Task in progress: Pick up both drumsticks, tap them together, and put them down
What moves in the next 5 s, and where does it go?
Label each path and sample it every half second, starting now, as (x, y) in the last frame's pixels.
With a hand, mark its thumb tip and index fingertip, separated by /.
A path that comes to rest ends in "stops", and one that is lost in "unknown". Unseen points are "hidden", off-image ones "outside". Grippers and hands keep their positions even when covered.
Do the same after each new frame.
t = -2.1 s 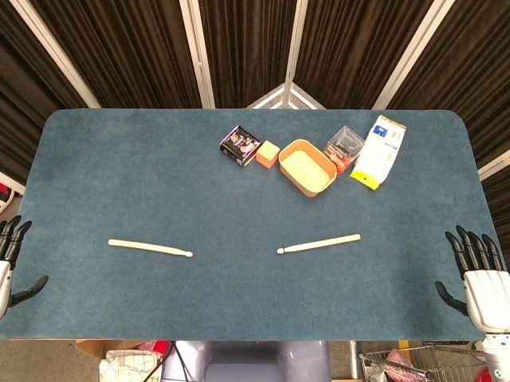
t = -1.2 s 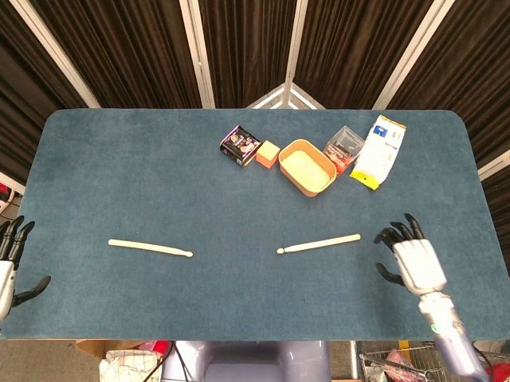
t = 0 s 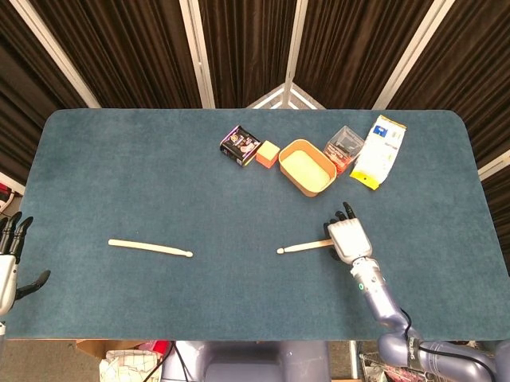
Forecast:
wooden drumstick: (319, 244) (319, 244) (318, 245) (317, 244) (316, 244) (335, 232) (372, 212) (383, 203) (383, 197) (389, 196) (388, 197)
left robot hand: (49, 271)/(32, 217) (51, 271)/(34, 217) (53, 271)/(37, 217) (55, 271)/(40, 217) (62, 269)/(51, 216) (77, 261)/(76, 212) (97, 250)/(104, 213) (116, 250)/(123, 221) (133, 254)/(139, 232) (136, 254)/(139, 244) (137, 254)/(139, 244)
right robot hand: (331, 249)/(327, 236) (330, 249)/(327, 237) (328, 249)/(324, 237) (328, 249)/(324, 238) (328, 250)/(326, 238) (346, 239)/(349, 228) (379, 222)/(387, 212) (388, 215)/(397, 206) (388, 210)/(398, 202) (394, 208)/(403, 199) (393, 209)/(402, 201)

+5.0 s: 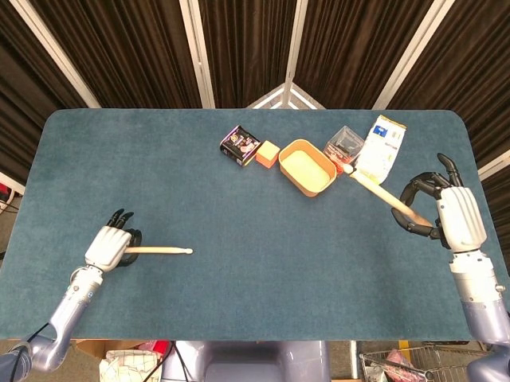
wooden drumstick: (151, 250) (151, 250) (151, 244) (149, 237) (167, 234) (199, 241) (215, 230) (226, 226) (236, 224) (241, 227) (211, 229)
wooden drumstick: (388, 197) (386, 197) (388, 195) (386, 191) (344, 181) (291, 181) (280, 198) (276, 208) (269, 216) (266, 219) (290, 208)
left robot hand: (137, 254)/(139, 244) (137, 254)/(139, 244) (135, 251)/(137, 241) (133, 247)/(133, 236) (152, 241)/(149, 232) (182, 250)/(179, 238) (198, 238)/(194, 227) (210, 236)/(205, 224) (219, 234)/(214, 223) (225, 237)/(220, 226) (194, 237)/(189, 226)
right robot hand: (393, 209)/(402, 201) (391, 209)/(401, 201) (393, 207)/(402, 198) (391, 204)/(401, 194) (353, 193)/(363, 184) (305, 193)/(312, 181) (295, 209)/(301, 198) (292, 220)/(297, 207) (285, 226)/(290, 214) (282, 228)/(287, 216) (305, 219)/(310, 207)

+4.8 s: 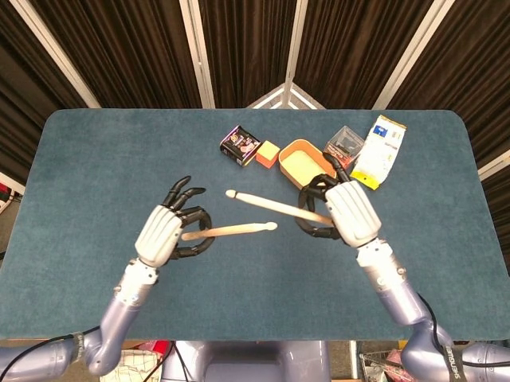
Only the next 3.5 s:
wooden drumstick: (229, 230) (175, 226) (153, 233) (155, 241) stops
wooden drumstick: (280, 208) (308, 210) (312, 226) (304, 237) (298, 238) (304, 237) (313, 236) (316, 236)
left robot hand: (212, 239)/(207, 228) (158, 234)/(154, 223) (135, 240)/(134, 230) (138, 247)/(140, 237) (137, 248)/(146, 229) (126, 246)/(136, 207) (107, 243)/(111, 191) (95, 250)/(94, 195)
right robot hand: (296, 219)/(302, 206) (321, 220)/(326, 209) (324, 234)/(327, 223) (314, 244)/(316, 233) (307, 245)/(309, 234) (313, 244)/(316, 233) (325, 244)/(322, 219) (341, 241)/(341, 190)

